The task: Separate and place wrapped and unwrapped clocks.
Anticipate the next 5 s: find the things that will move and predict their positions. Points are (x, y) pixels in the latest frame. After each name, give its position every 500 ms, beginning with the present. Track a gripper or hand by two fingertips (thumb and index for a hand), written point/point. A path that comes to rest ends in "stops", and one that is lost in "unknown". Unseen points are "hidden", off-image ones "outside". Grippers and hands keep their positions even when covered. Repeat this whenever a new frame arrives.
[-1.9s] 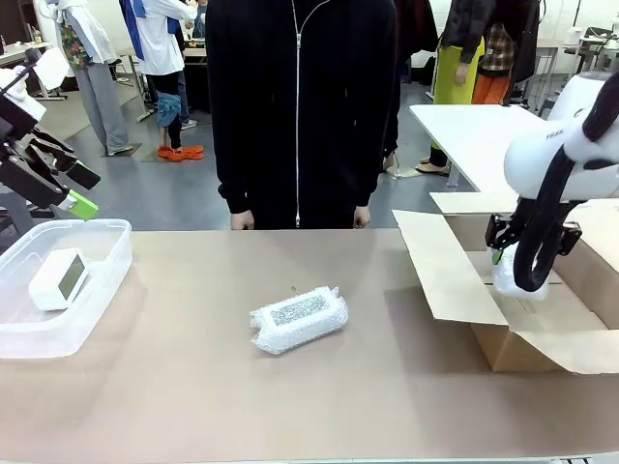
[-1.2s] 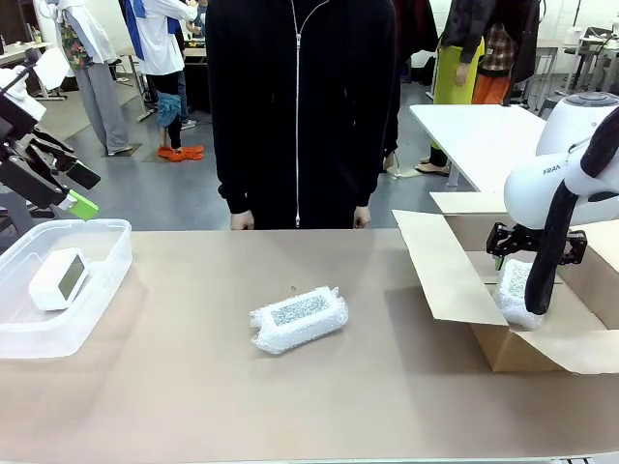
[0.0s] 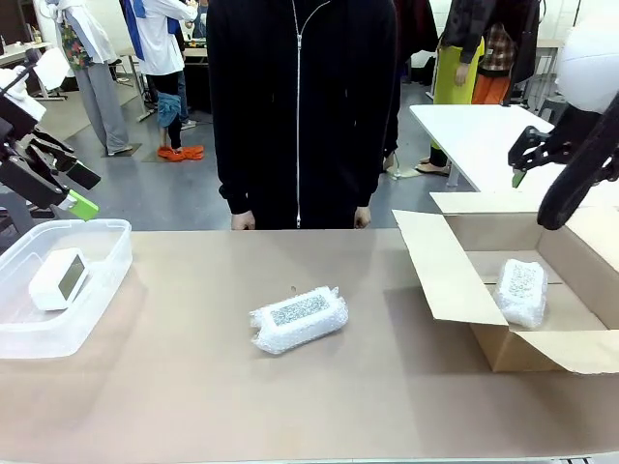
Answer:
hand on the right: (356, 227)/(362, 230) (355, 227)/(361, 230) (355, 227)/(361, 230) (355, 227)/(361, 230) (355, 227)/(361, 230) (355, 227)/(361, 230) (355, 227)/(361, 230) (356, 227)/(364, 230) (324, 151)/(337, 154) (292, 156)/(316, 186) (289, 162)/(315, 197)
robot's right gripper: (576, 194)/(519, 184) (583, 191)/(526, 179) (583, 191)/(526, 179) (580, 189)/(524, 178) (437, 144)/(395, 140) (405, 168)/(398, 175) (417, 181)/(416, 206) (417, 174)/(413, 202) stops

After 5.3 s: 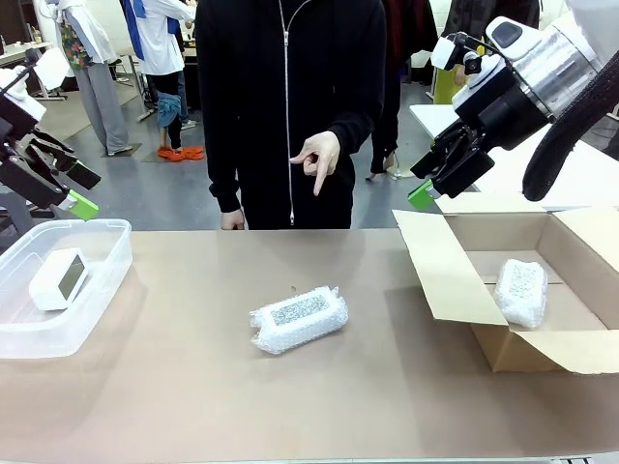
bubble-wrapped clock: (300, 320) (300, 320) (300, 320) (300, 320) (300, 320) (300, 320) (300, 320) (300, 320) (300, 320) (298, 318) (301, 292)
robot's right gripper: (416, 176)/(413, 203) (383, 181)/(383, 214) (291, 238)/(310, 276) (294, 257)/(315, 296) (298, 300)/(319, 337) (297, 293)/(319, 330) (301, 286)/(320, 320) (297, 296)/(316, 329) (295, 302)/(314, 333) (297, 306)/(309, 326) (296, 307)/(301, 315)

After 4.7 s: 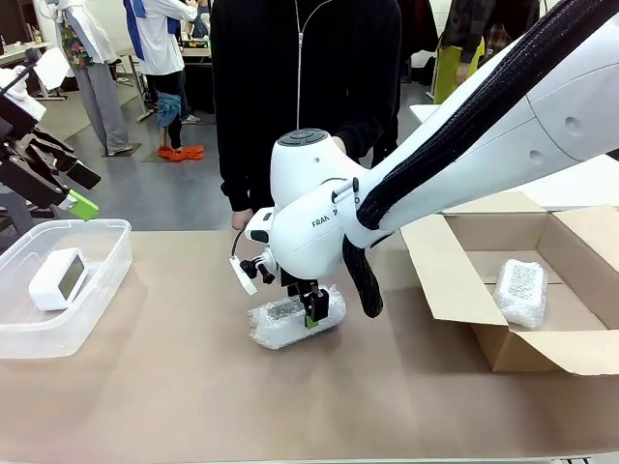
bubble-wrapped clock: (297, 316) (304, 276) (309, 247) (305, 261) (305, 261) (434, 248) (536, 246) (530, 281) (521, 278) (511, 275) (507, 273)
hand on the right: (297, 163)/(320, 198) outside (343, 198)/(356, 211) (356, 226)/(361, 229) stops
robot's right gripper: (296, 301)/(309, 323) (289, 274)/(307, 304) (308, 221)/(326, 256) (303, 236)/(322, 270) (303, 236)/(321, 269) (418, 193)/(414, 223) (569, 235)/(537, 250) (551, 275)/(509, 264) (539, 271)/(489, 258) (545, 263)/(494, 252) (594, 202)/(532, 190)

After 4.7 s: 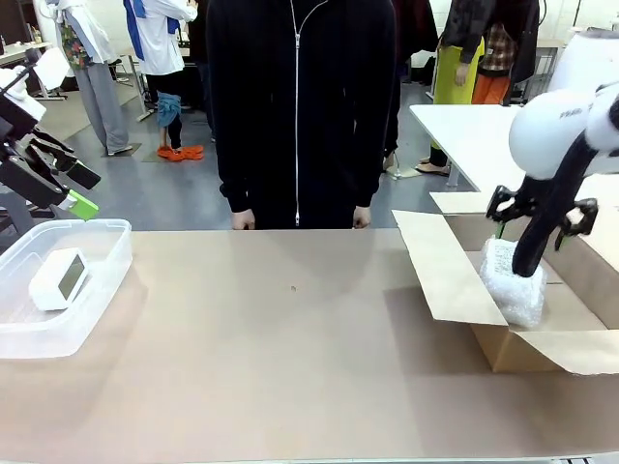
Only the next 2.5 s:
robot's right gripper: (557, 246)/(503, 235) (608, 185)/(542, 171) stops

